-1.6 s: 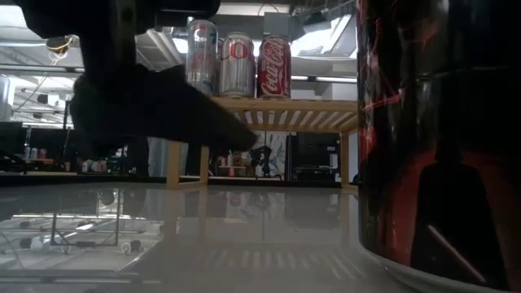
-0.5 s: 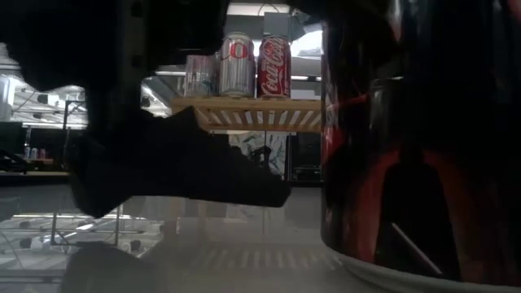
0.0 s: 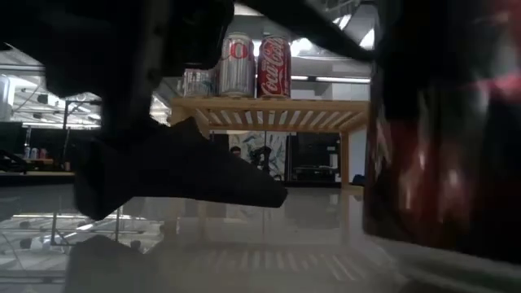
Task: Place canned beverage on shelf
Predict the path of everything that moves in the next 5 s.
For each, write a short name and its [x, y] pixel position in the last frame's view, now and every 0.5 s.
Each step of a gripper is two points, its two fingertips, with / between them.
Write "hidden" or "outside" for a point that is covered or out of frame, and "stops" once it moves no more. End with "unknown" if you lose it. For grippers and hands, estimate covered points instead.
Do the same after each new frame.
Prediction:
red Coke Zero can with black artwork: [484, 102] [491, 113] [496, 122] [494, 122] [473, 122] hidden hidden hidden hidden hidden hidden
robot's left gripper: [283, 197]/[351, 89] [280, 208]/[353, 90] [260, 200]/[336, 45] [259, 202]/[335, 47] [270, 189]/[345, 40] [219, 134]/outside outside outside outside outside outside
robot's right gripper: [513, 129]/[408, 180] outside/[478, 184] outside/[435, 56] outside outside/[339, 86] outside outside outside outside outside outside

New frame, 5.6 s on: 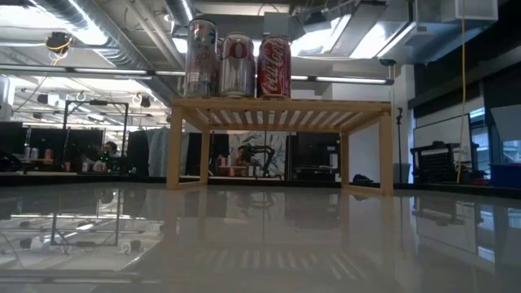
red Coke Zero can with black artwork: hidden hidden hidden hidden hidden hidden hidden [334, 16] [325, 60] [316, 75] [314, 77]
robot's right gripper: outside outside outside outside outside outside outside outside/[310, 6] [307, 40]/[301, 56] [302, 55]/[296, 68] [299, 60]/[294, 70]

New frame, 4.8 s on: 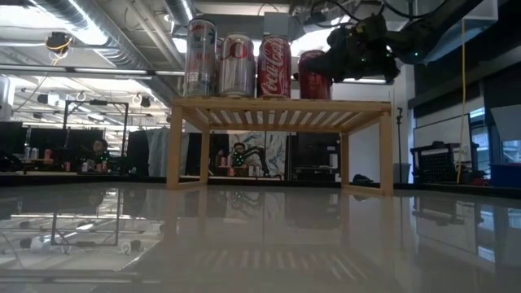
robot's right gripper: [301, 58]/[296, 69] [298, 59]/[293, 72] [305, 4]/[299, 27] outside outside outside outside outside outside outside outside

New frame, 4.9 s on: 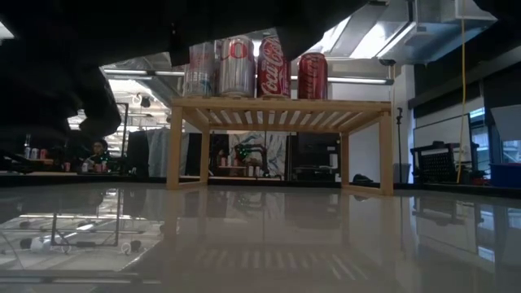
red Coke Zero can: hidden hidden hidden hidden hidden hidden [323, 48] [319, 66] stops
robot's right gripper: outside outside outside outside outside outside/[328, 7] [322, 43]/[320, 58] [316, 56]/[315, 69] [315, 60]/[314, 77] [320, 24]/[319, 43] outside

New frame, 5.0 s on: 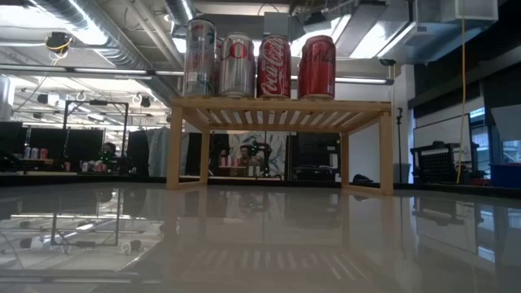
robot's left gripper: outside outside outside outside [122, 12]/[122, 12] [123, 43]/[123, 43] [128, 59]/[128, 59] [129, 66]/[129, 66] stops
robot's right gripper: outside outside outside outside outside [399, 32]/[398, 34] [421, 39]/[420, 41] [419, 64]/[418, 66] [422, 64]/[421, 66] stops

